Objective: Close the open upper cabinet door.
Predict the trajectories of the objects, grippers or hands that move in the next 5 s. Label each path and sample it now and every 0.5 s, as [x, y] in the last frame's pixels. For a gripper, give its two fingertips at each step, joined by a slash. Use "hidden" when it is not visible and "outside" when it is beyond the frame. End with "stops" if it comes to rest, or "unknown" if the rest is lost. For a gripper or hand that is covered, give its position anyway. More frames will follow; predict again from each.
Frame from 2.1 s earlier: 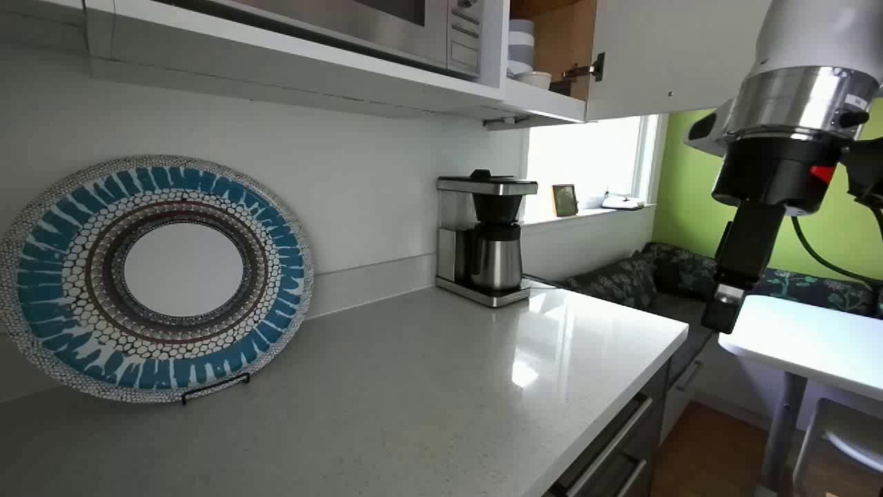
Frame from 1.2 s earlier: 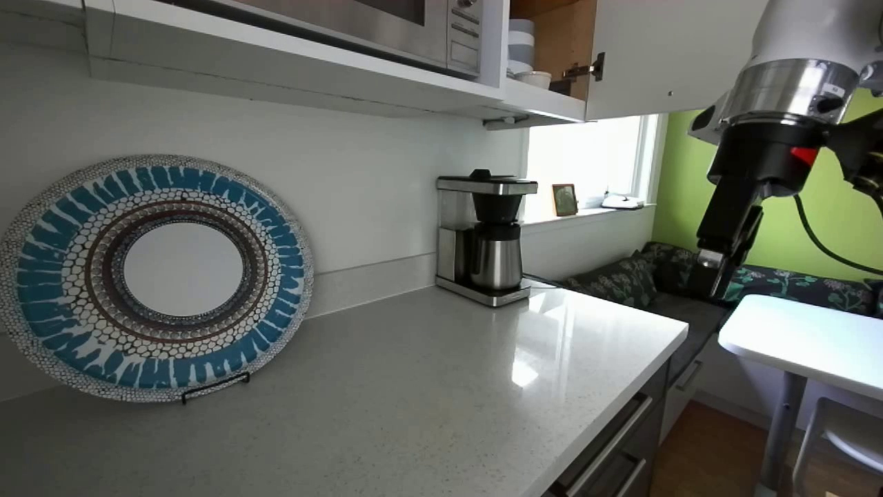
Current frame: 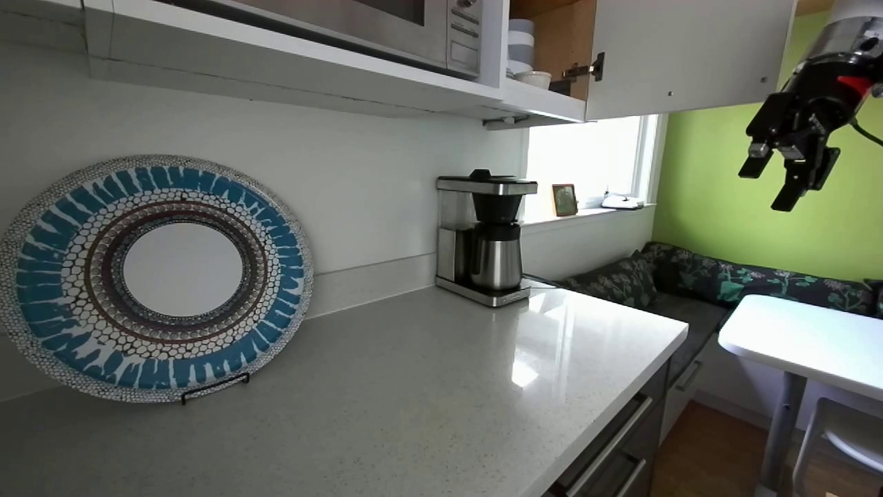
gripper: [777, 212]/[748, 183] [807, 206]/[785, 187] [805, 205]/[784, 186] [826, 200]/[806, 182] [844, 186]/[825, 166] [849, 163]/[827, 139] [856, 146]/[833, 117] [857, 140]/[833, 110] [851, 133]/[827, 101] [825, 122]/[805, 85] [788, 113]/[773, 73]

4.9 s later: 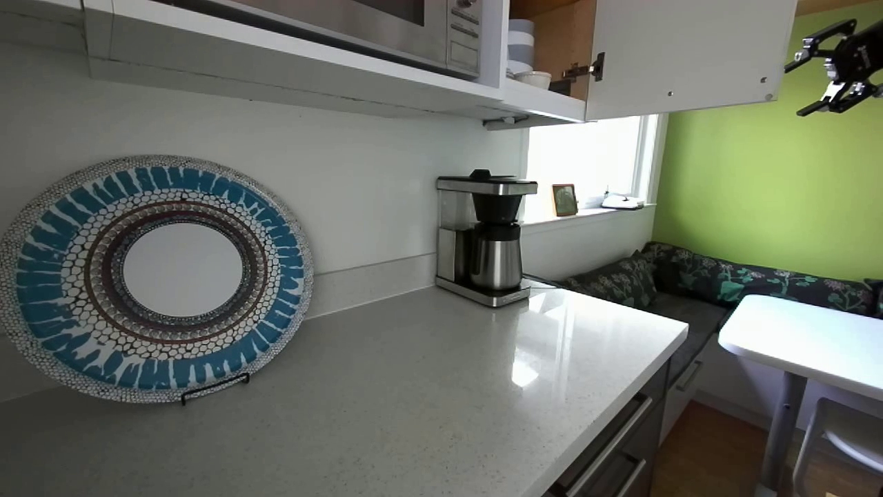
white cabinet door: [688, 54] [688, 54] [688, 54] [688, 54] [683, 54] [673, 53] [663, 53] [650, 52] [626, 52] [602, 52] [581, 53]
gripper: [796, 116]/[780, 76] [770, 107]/[758, 65] [746, 106]/[738, 78] [733, 99]/[731, 90] [729, 97]/[727, 87] [716, 95]/[713, 85] [684, 92]/[681, 82] [686, 92]/[683, 82] [674, 92]/[671, 82] [617, 92]/[614, 82] [575, 93]/[572, 83]

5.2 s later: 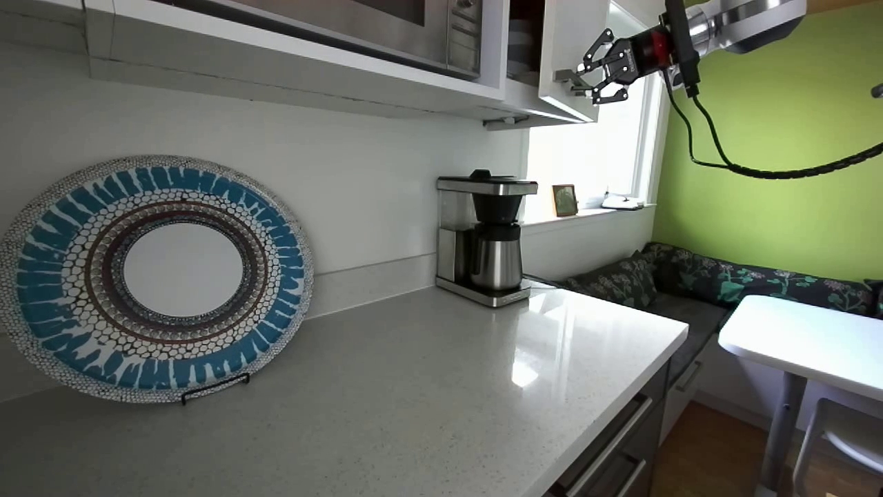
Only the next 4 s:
white cabinet door: [574, 54] [565, 55] [561, 56] stops
gripper: [567, 93]/[564, 83] [554, 94]/[551, 84] [546, 94]/[543, 85] [540, 95]/[536, 84] [551, 85]/[540, 47] [599, 68]/[584, 21] [662, 73]/[641, 31] [705, 55]/[689, 21] [731, 42]/[722, 13]

